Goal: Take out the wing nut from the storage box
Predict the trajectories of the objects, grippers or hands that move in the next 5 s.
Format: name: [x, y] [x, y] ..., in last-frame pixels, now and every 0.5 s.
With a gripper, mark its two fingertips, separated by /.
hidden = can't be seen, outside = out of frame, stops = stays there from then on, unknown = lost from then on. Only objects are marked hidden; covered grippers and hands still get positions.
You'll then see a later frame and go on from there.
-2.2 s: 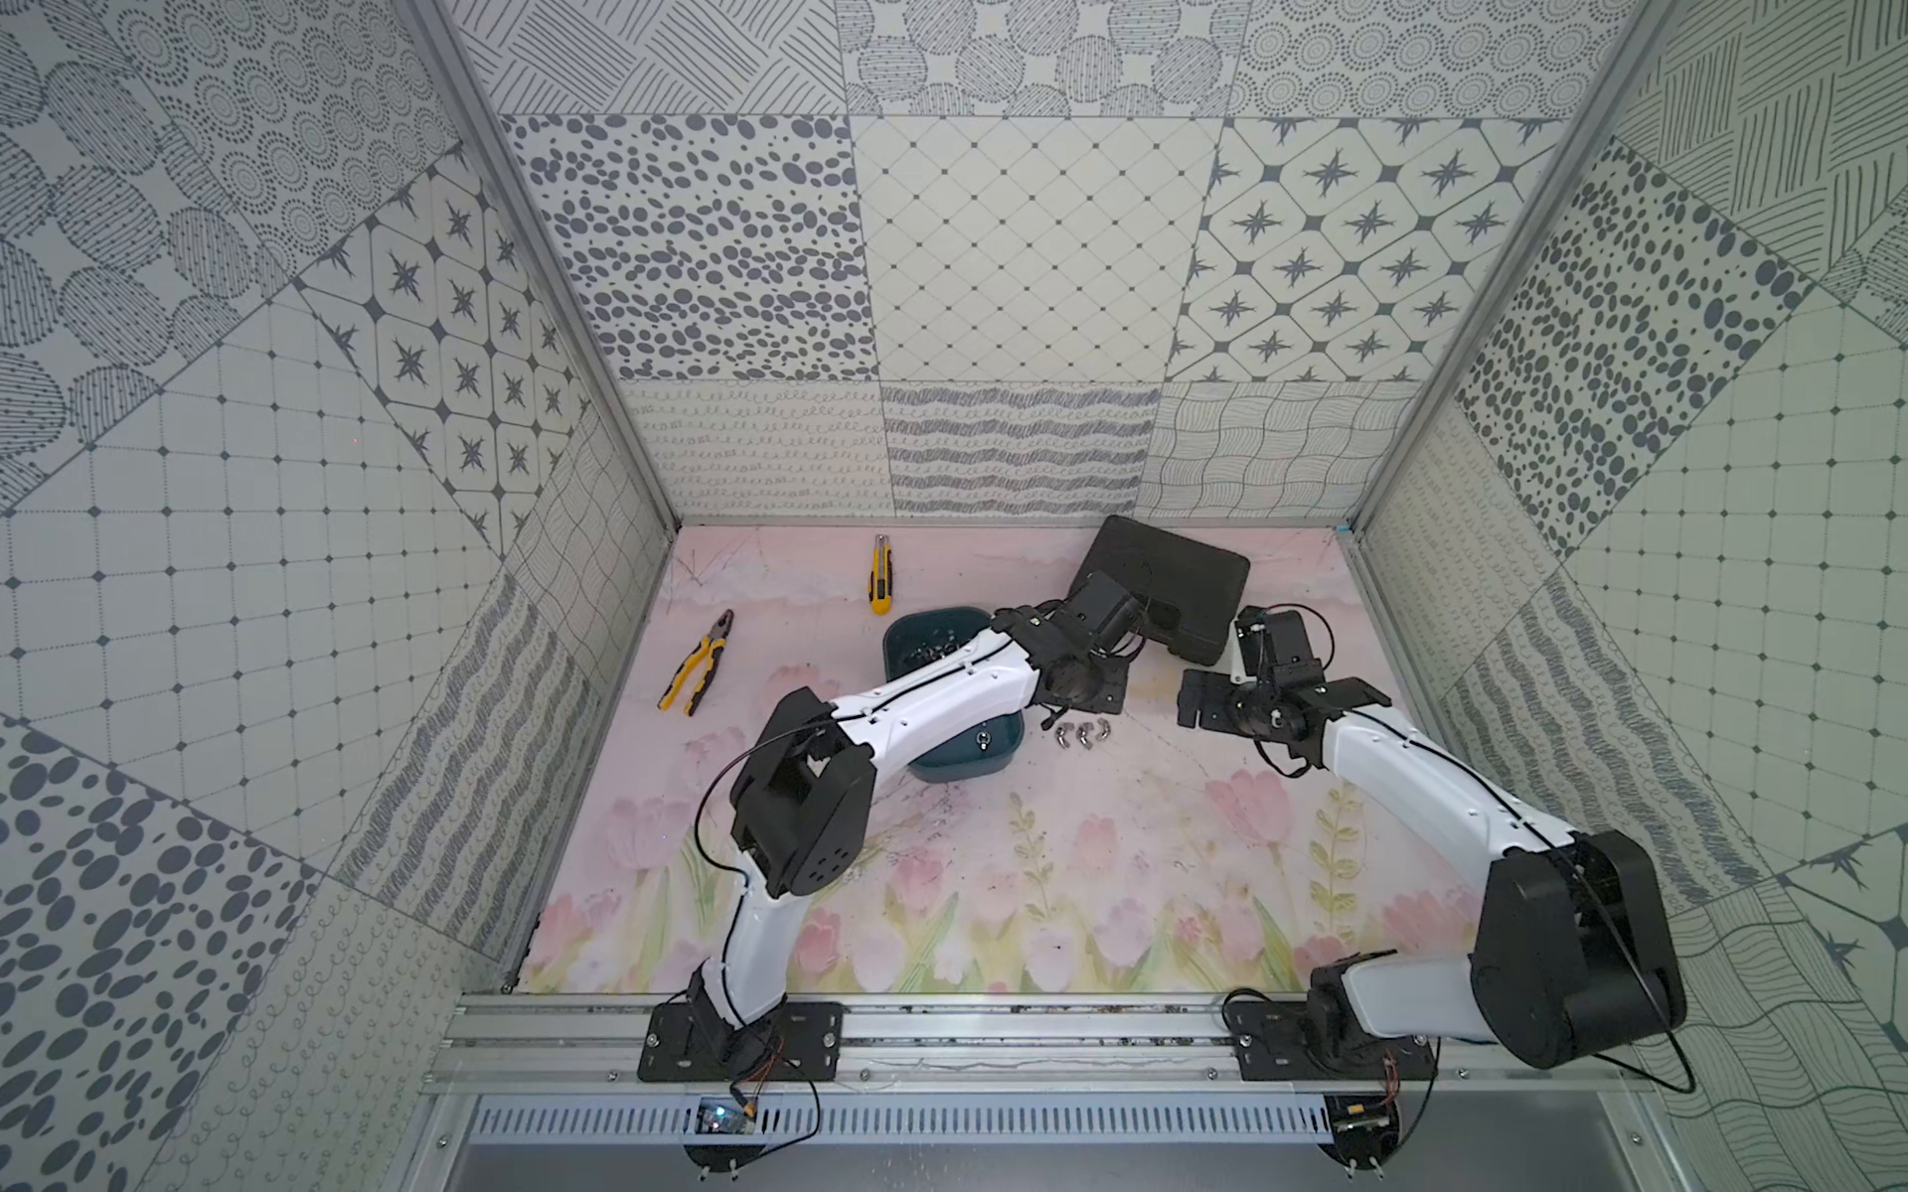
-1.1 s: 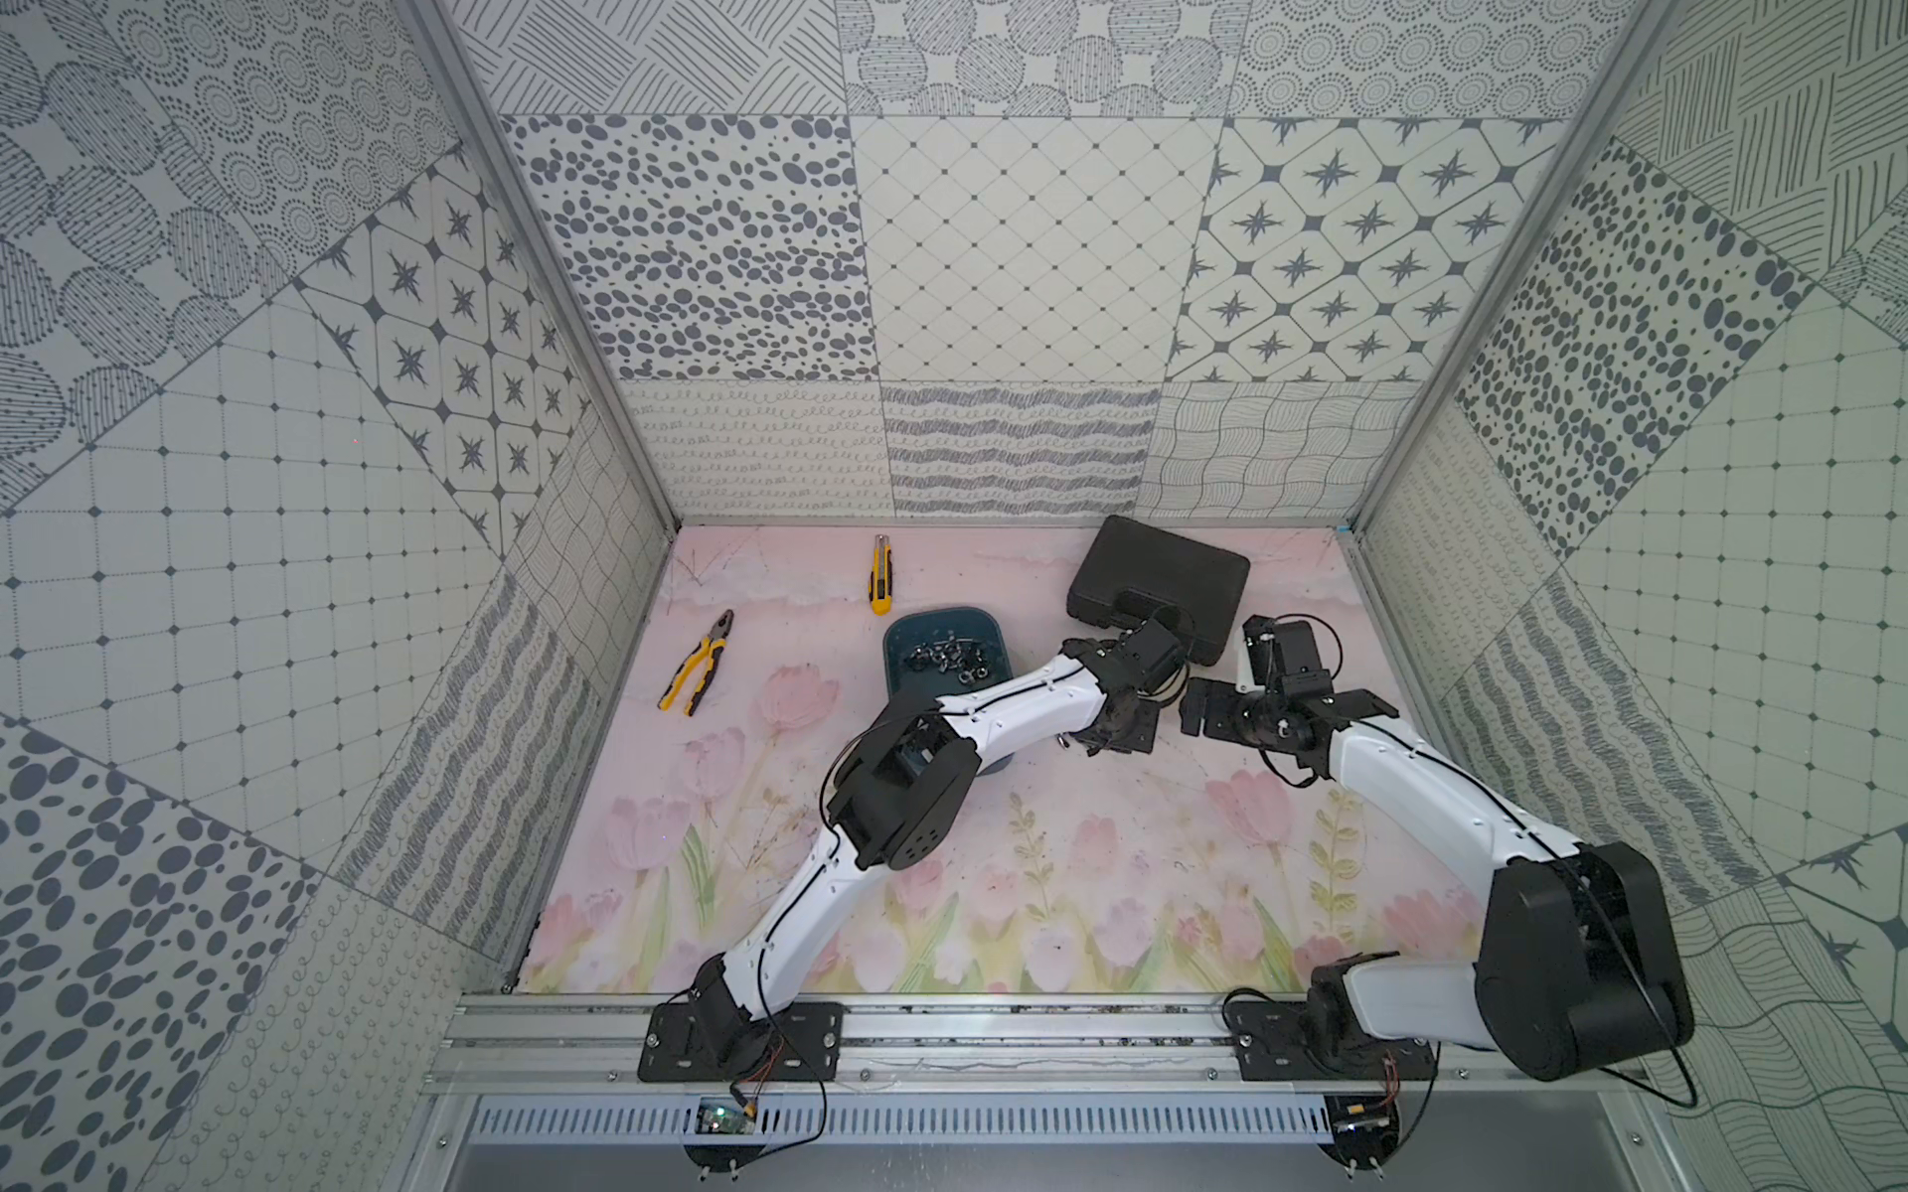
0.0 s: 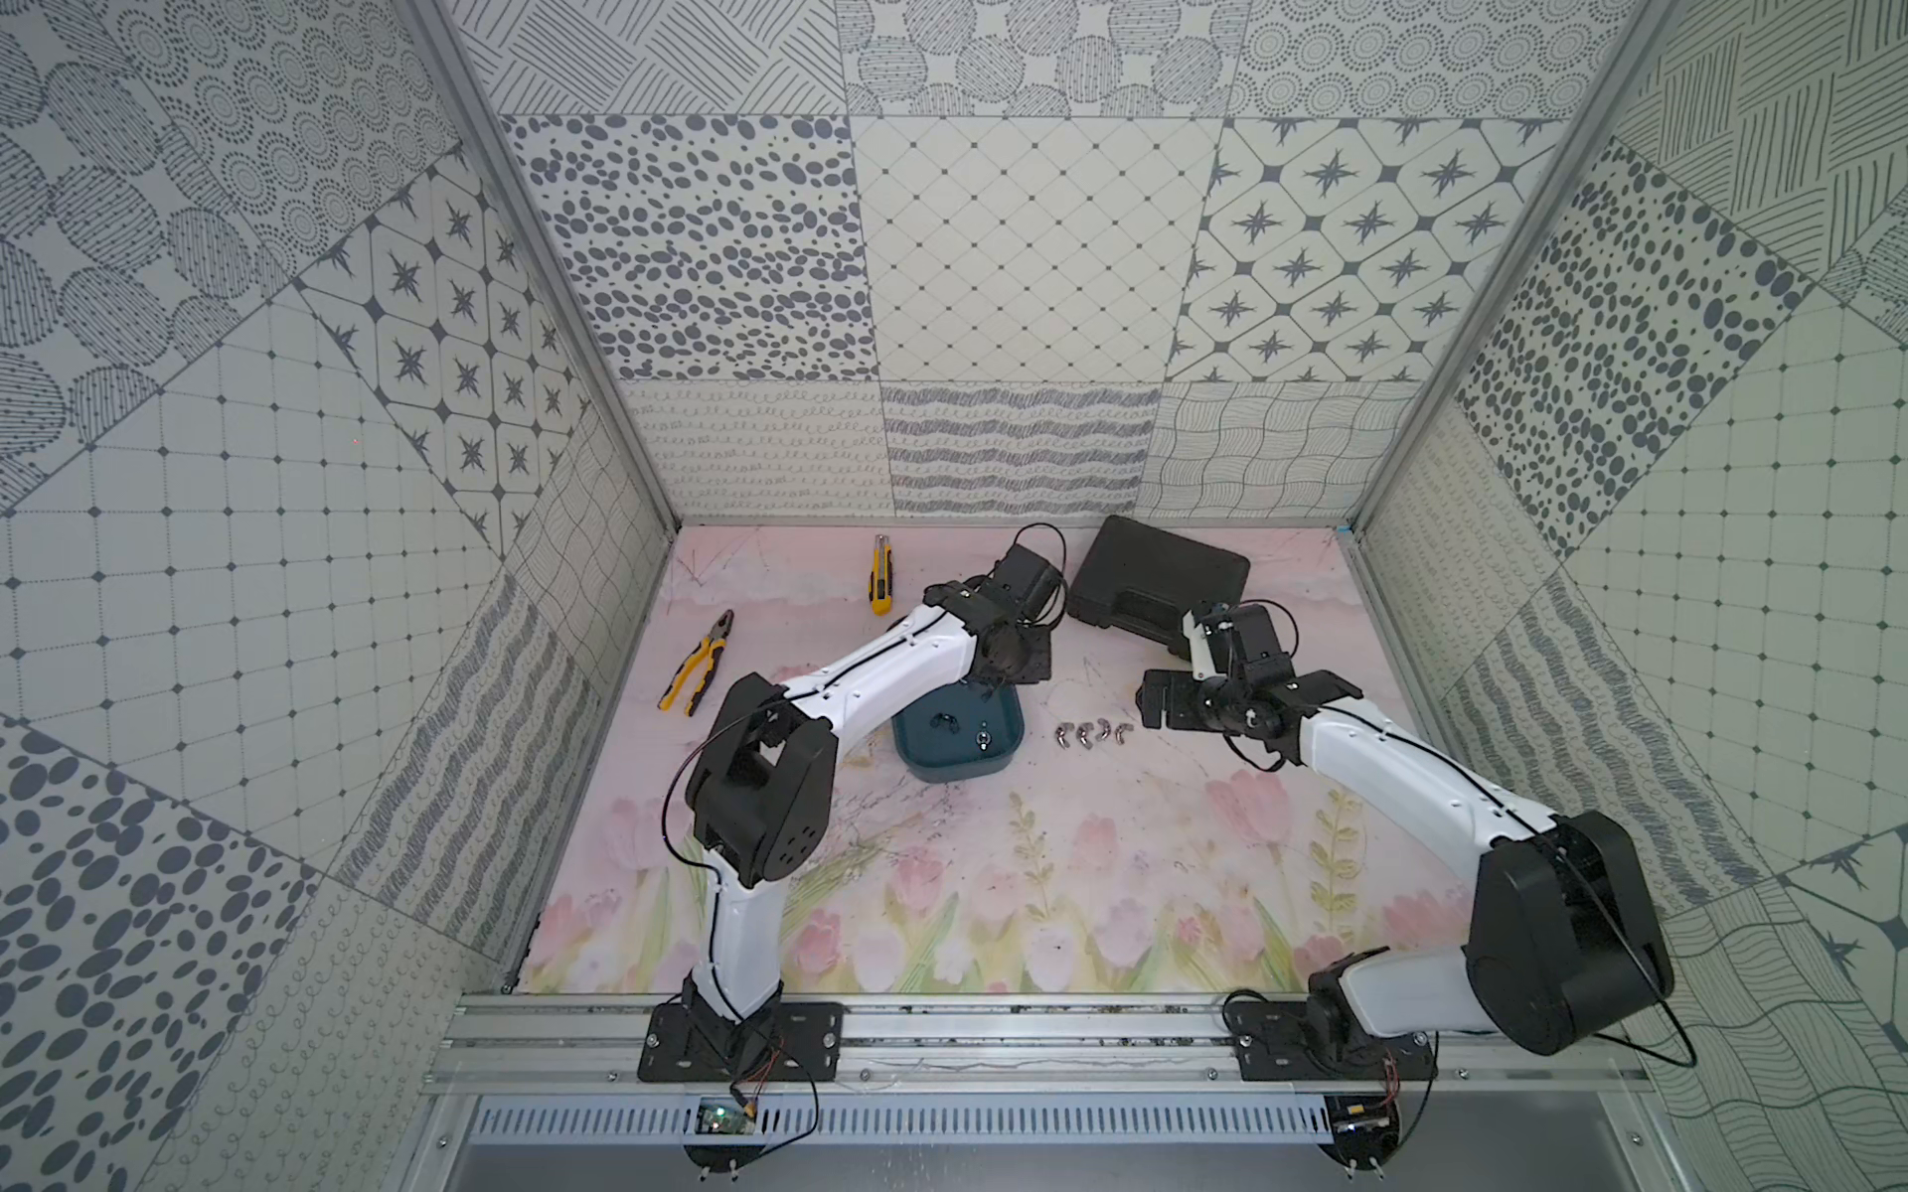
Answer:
robot's left gripper: [1014, 668]/[1032, 668] [963, 679]/[979, 676] [965, 681]/[978, 678] [965, 677]/[972, 675] [959, 679]/[964, 678] [999, 682]/[1004, 682] [1080, 717]/[1086, 718] [1143, 735]/[1148, 736] [1147, 746]/[1152, 746] [1140, 734]/[1148, 735] [1135, 722]/[1150, 723]
robot's right gripper: [1138, 697]/[1205, 701] [1114, 704]/[1181, 703] [1111, 710]/[1178, 709] [1111, 709]/[1177, 708] [1109, 709]/[1176, 707] [1122, 703]/[1190, 705] [1178, 705]/[1248, 718] stops

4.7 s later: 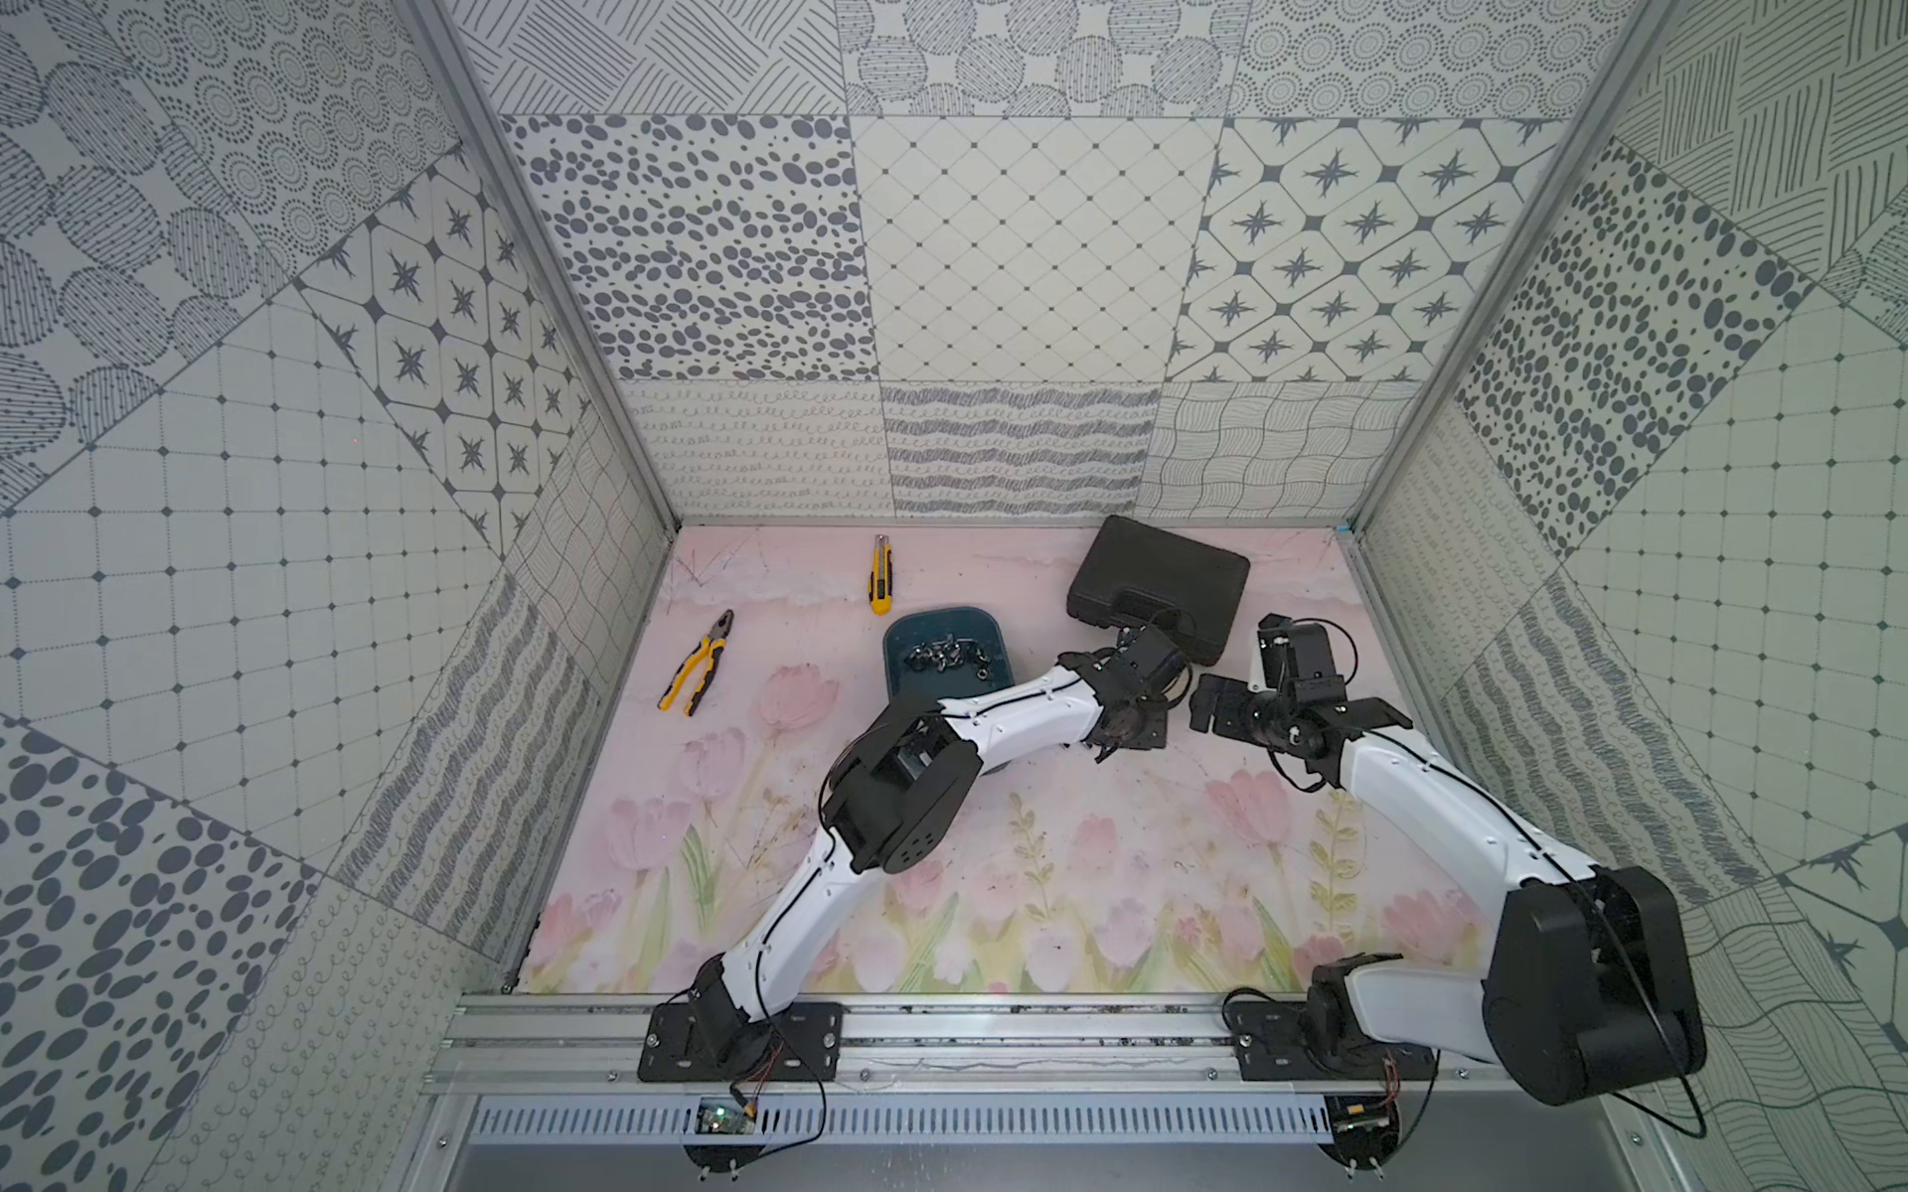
robot's left gripper: [1136, 732]/[1149, 733] [1112, 697]/[1129, 697] [985, 658]/[1002, 654] [961, 666]/[976, 662] [969, 671]/[982, 666] [976, 669]/[983, 667] [974, 669]/[979, 667] [969, 670]/[973, 669] [1044, 699]/[1049, 699] [1070, 760]/[1075, 761] [1067, 763]/[1071, 763]
robot's right gripper: [1193, 700]/[1263, 717] [1187, 702]/[1257, 718] [1145, 700]/[1213, 707] [1134, 705]/[1202, 709] [1132, 706]/[1200, 710] [1130, 707]/[1198, 710] [1127, 708]/[1195, 711] [1127, 708]/[1195, 711] [1149, 689]/[1219, 697] stops

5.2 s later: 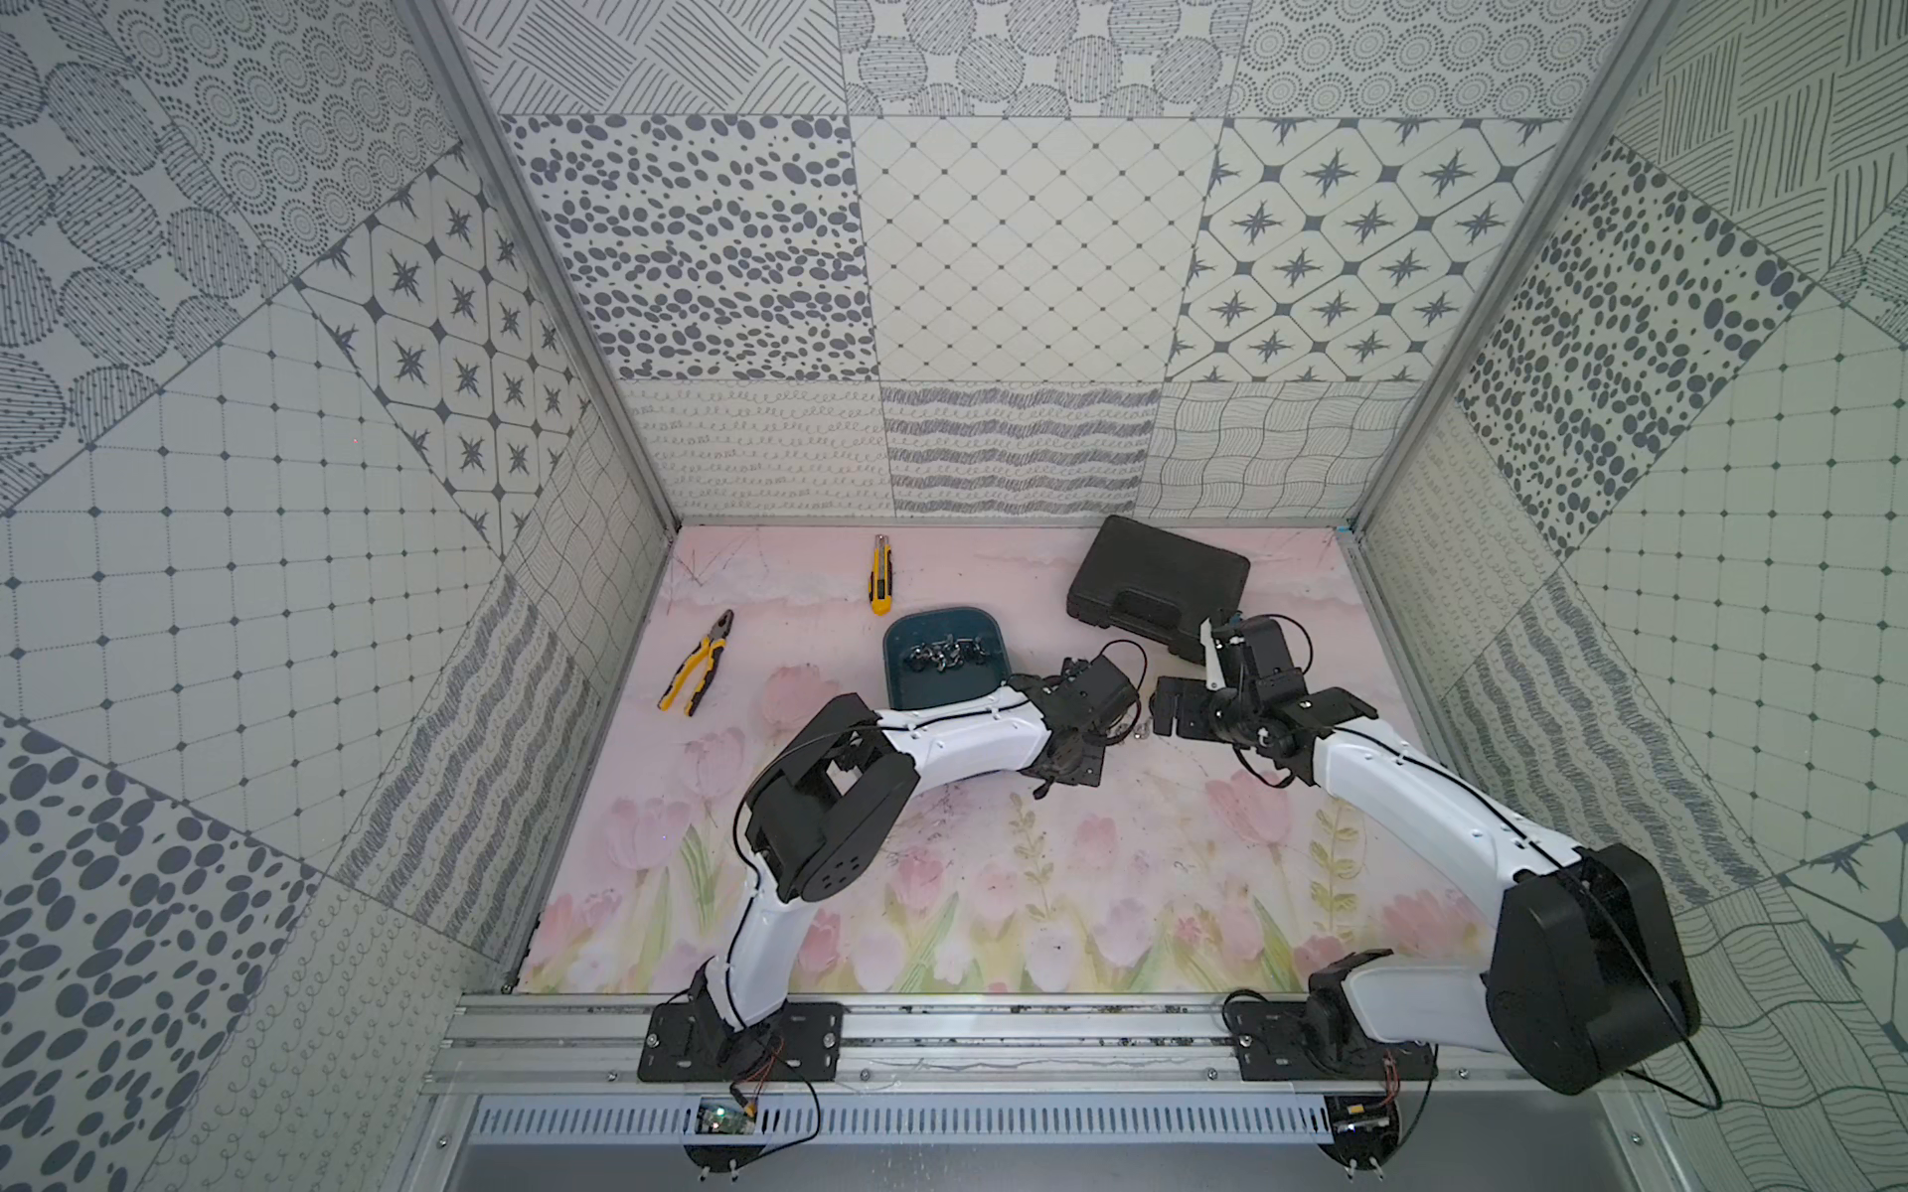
black wing nut: [921, 656] [921, 656] hidden hidden hidden hidden hidden hidden hidden hidden [952, 704]
robot's left gripper: [1066, 764]/[1070, 764] [1056, 759]/[1071, 762] [1019, 694]/[1037, 695] [934, 656]/[951, 653] [914, 650]/[927, 646] [915, 655]/[926, 652] [913, 674]/[925, 671] [914, 669]/[928, 665] [913, 676]/[924, 673] [917, 673]/[922, 672] [963, 664]/[968, 664]

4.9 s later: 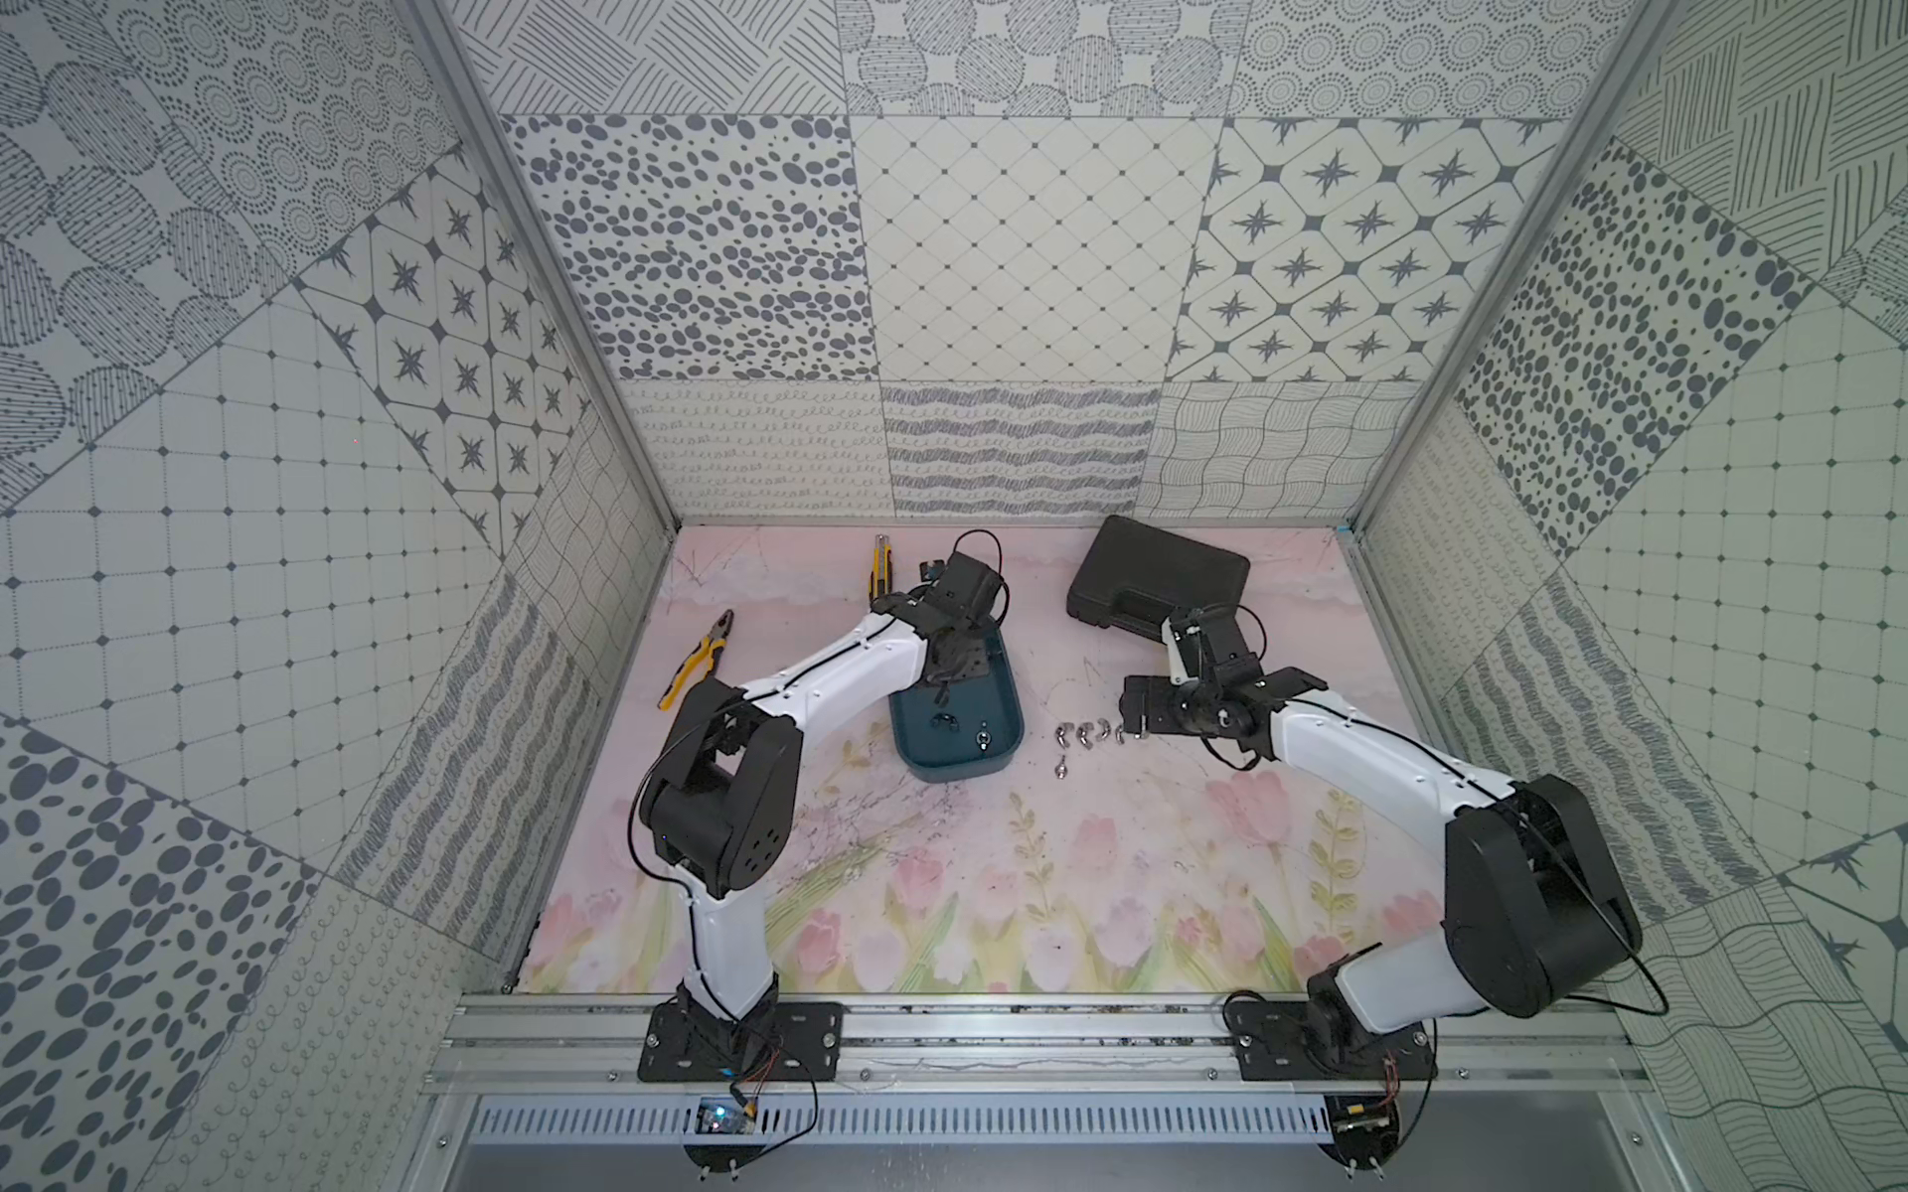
black wing nut: [942, 697] [1020, 751] hidden hidden hidden [1085, 766] stops
robot's left gripper: [949, 663]/[954, 662] [1055, 708]/[1060, 709] [1081, 761]/[1086, 762] [1083, 769]/[1088, 770] [1084, 756]/[1097, 758] [1008, 684]/[1025, 683] [934, 649]/[950, 644] [914, 640]/[929, 636] [911, 652]/[925, 648] stops
robot's right gripper: [1121, 705]/[1189, 707] [1155, 700]/[1225, 710] [1160, 702]/[1229, 712] [1160, 707]/[1229, 717] [1159, 708]/[1228, 718] [1153, 706]/[1221, 714] [1129, 697]/[1197, 702] stops

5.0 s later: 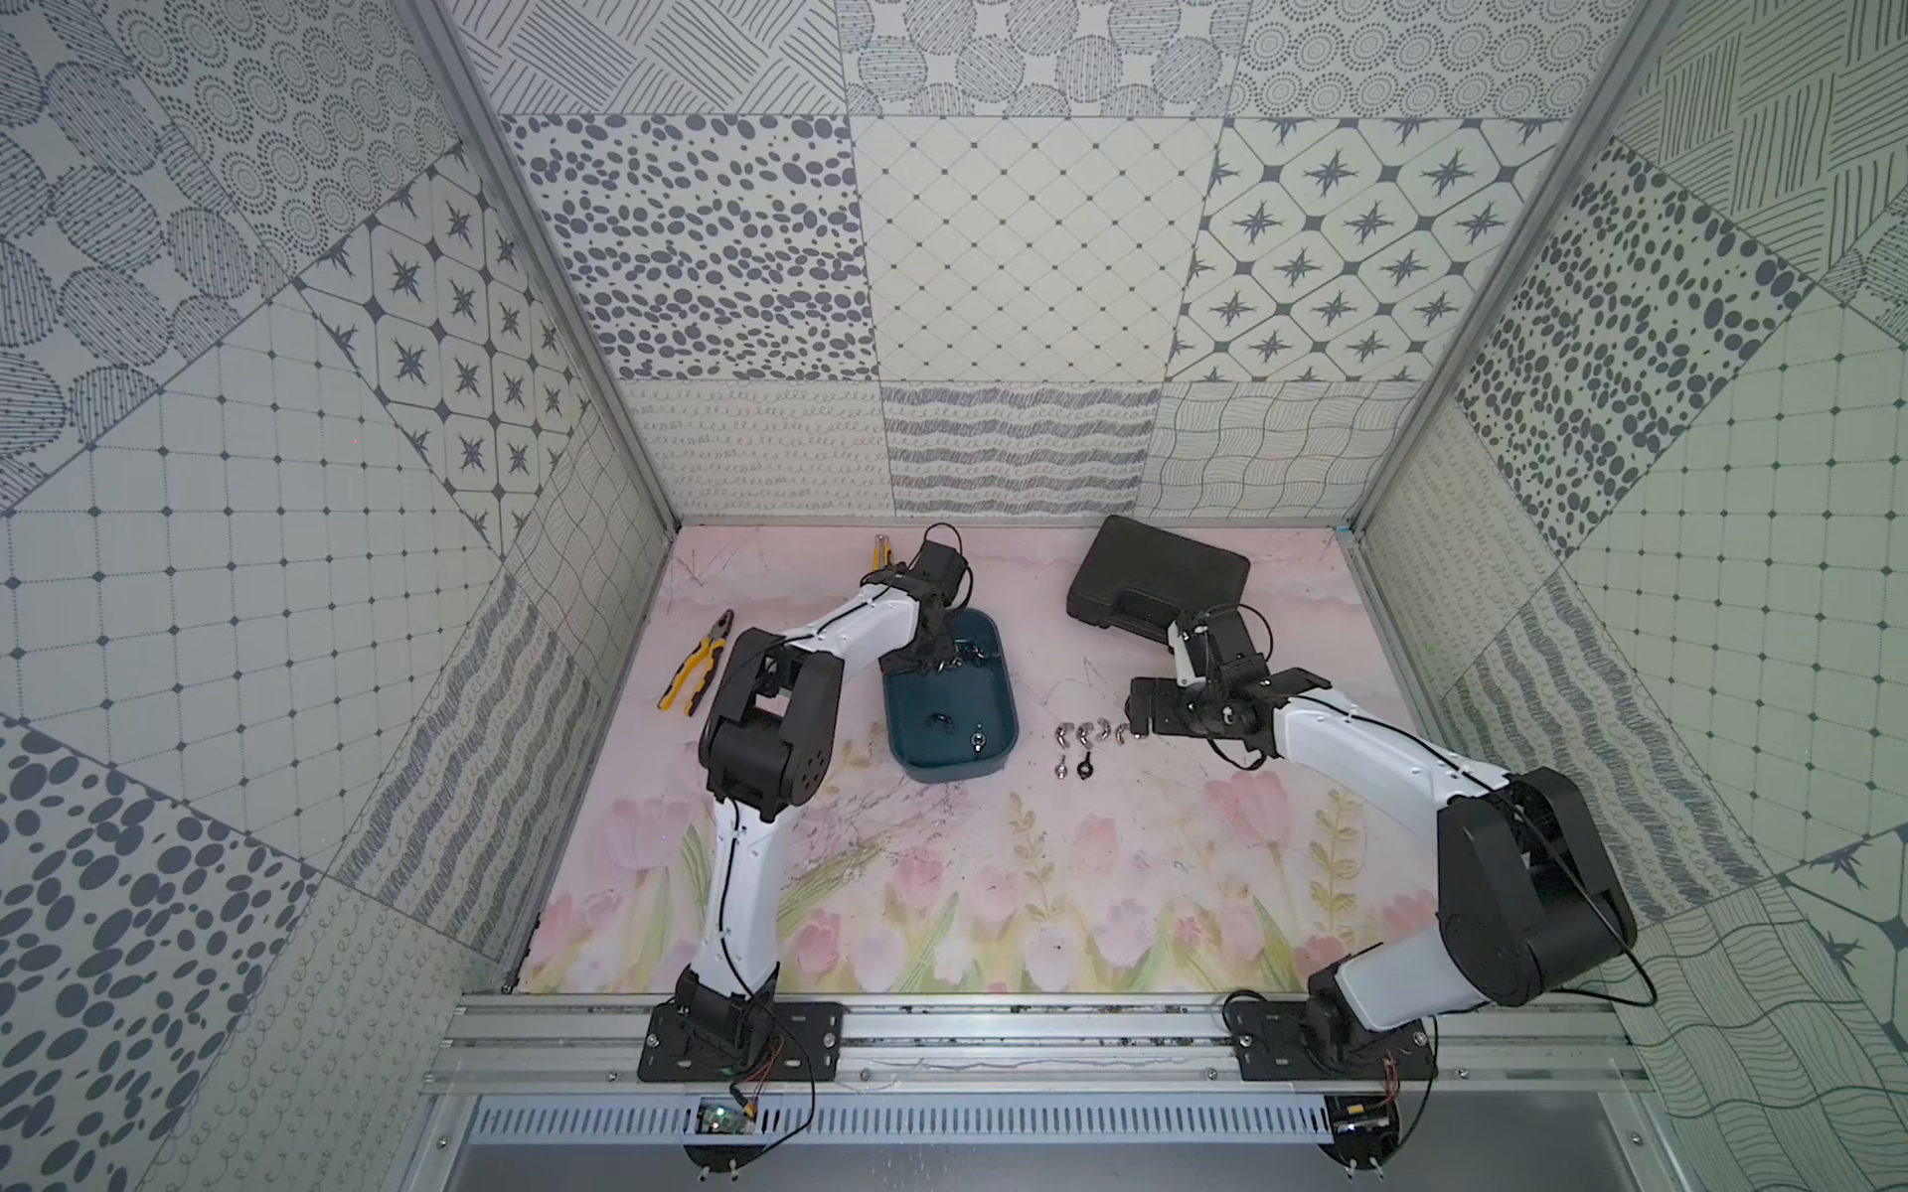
robot's left gripper: [912, 661]/[916, 659] [920, 656]/[925, 655] [1031, 694]/[1036, 694] [1107, 767]/[1112, 768] [1111, 769]/[1116, 769] [1099, 762]/[1111, 763] [1095, 730]/[1114, 732] [992, 662]/[1011, 658] [917, 644]/[932, 638] stops
robot's right gripper: [1127, 708]/[1193, 712] [1128, 707]/[1195, 711] [1158, 709]/[1226, 718] [1184, 710]/[1254, 724] [1186, 712]/[1256, 726] [1189, 710]/[1259, 724] [1186, 712]/[1256, 726] [1166, 717]/[1233, 728] [1149, 729]/[1216, 736] [1138, 721]/[1205, 727] [1134, 727]/[1201, 732]

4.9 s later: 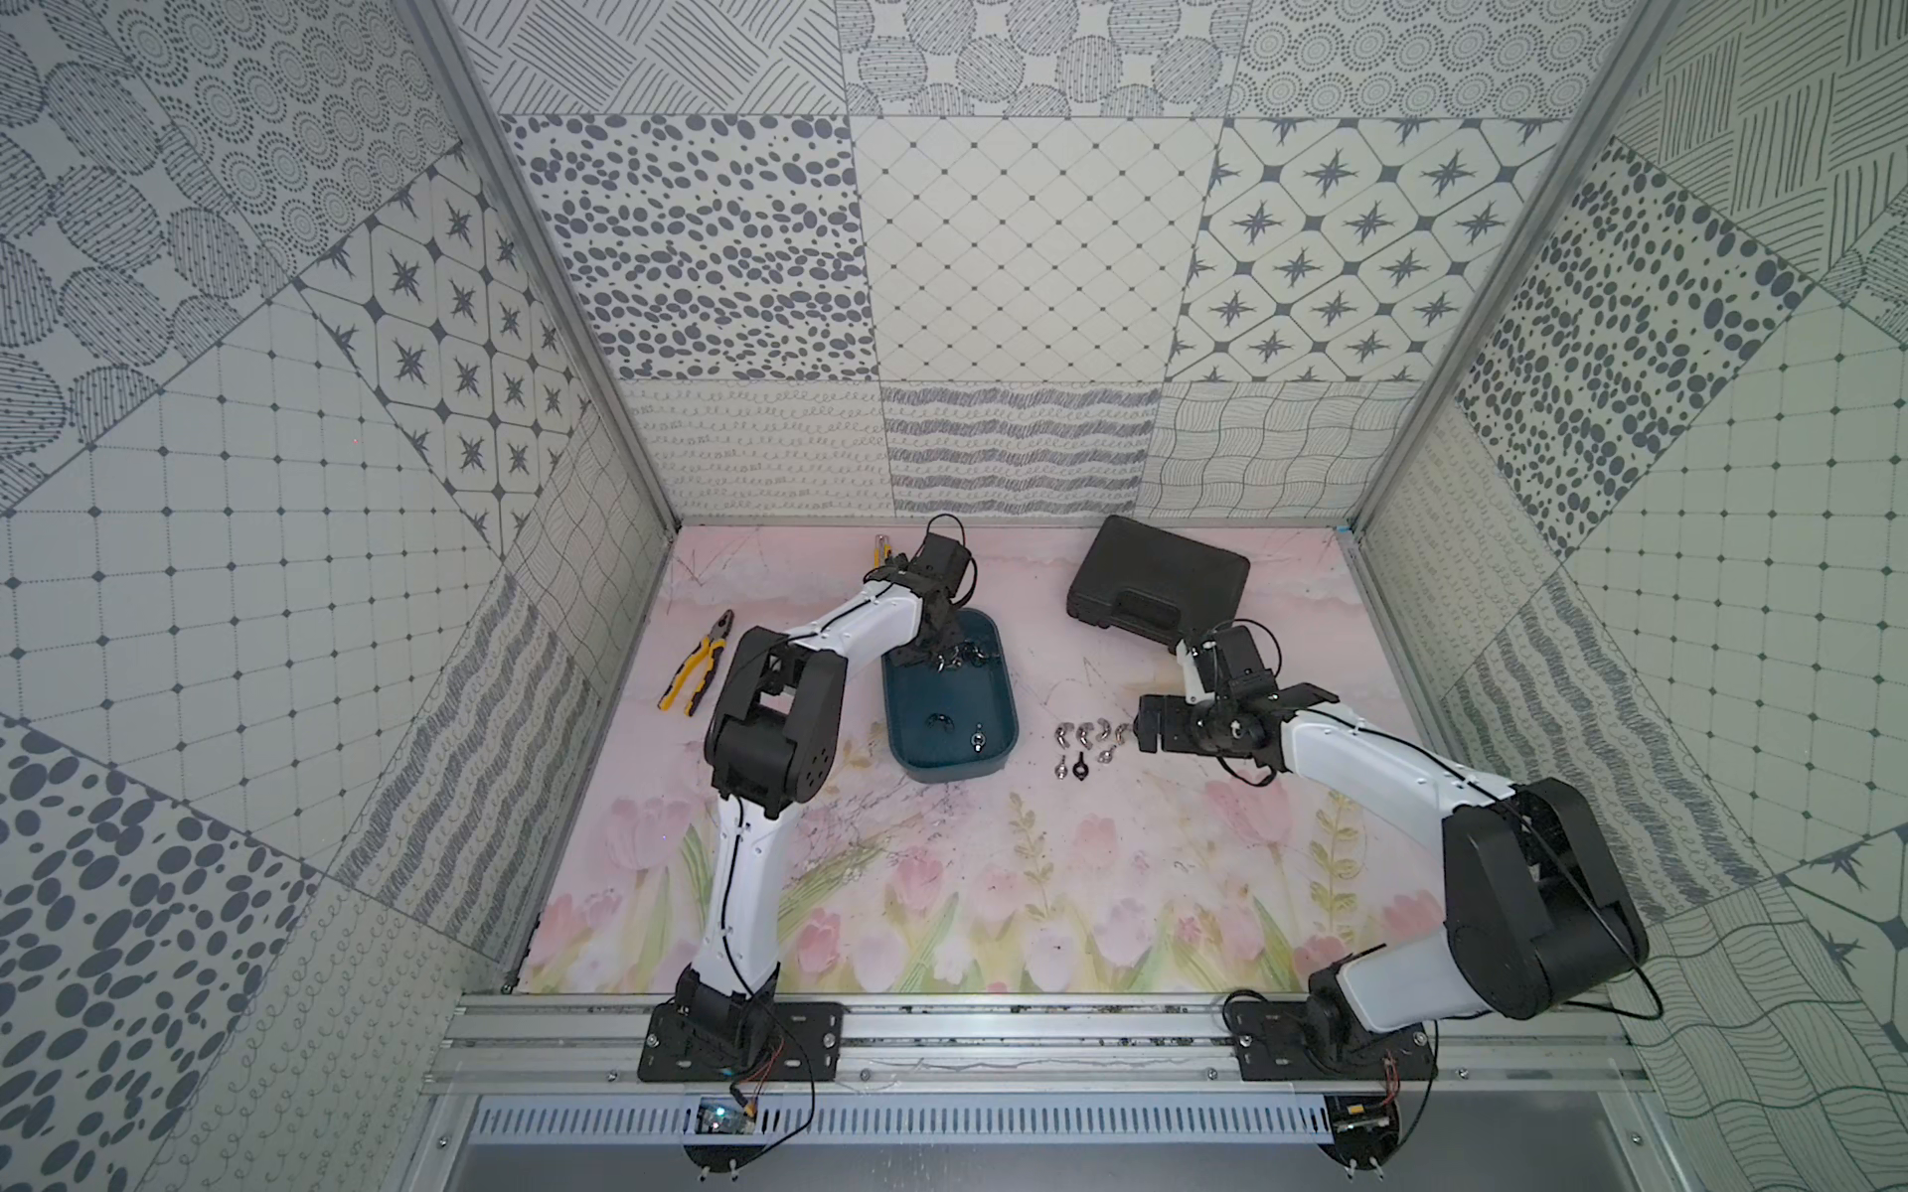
robot's left gripper: [920, 650]/[933, 645] [920, 657]/[933, 652] [921, 656]/[932, 653] [918, 658]/[928, 655] [954, 650]/[964, 648] [938, 675]/[952, 672] [923, 690]/[936, 688] [925, 689]/[931, 688] [931, 673]/[936, 672] [1023, 678]/[1029, 678] [1126, 747]/[1131, 749]
robot's right gripper: [1135, 727]/[1202, 732] [1134, 726]/[1201, 731] [1133, 726]/[1200, 731] [1133, 722]/[1200, 727] [1140, 718]/[1207, 723] [1140, 718]/[1208, 724] [1139, 718]/[1207, 724] [1139, 718]/[1207, 724] [1139, 718]/[1207, 724] [1162, 705]/[1232, 715] [1197, 710]/[1268, 727]

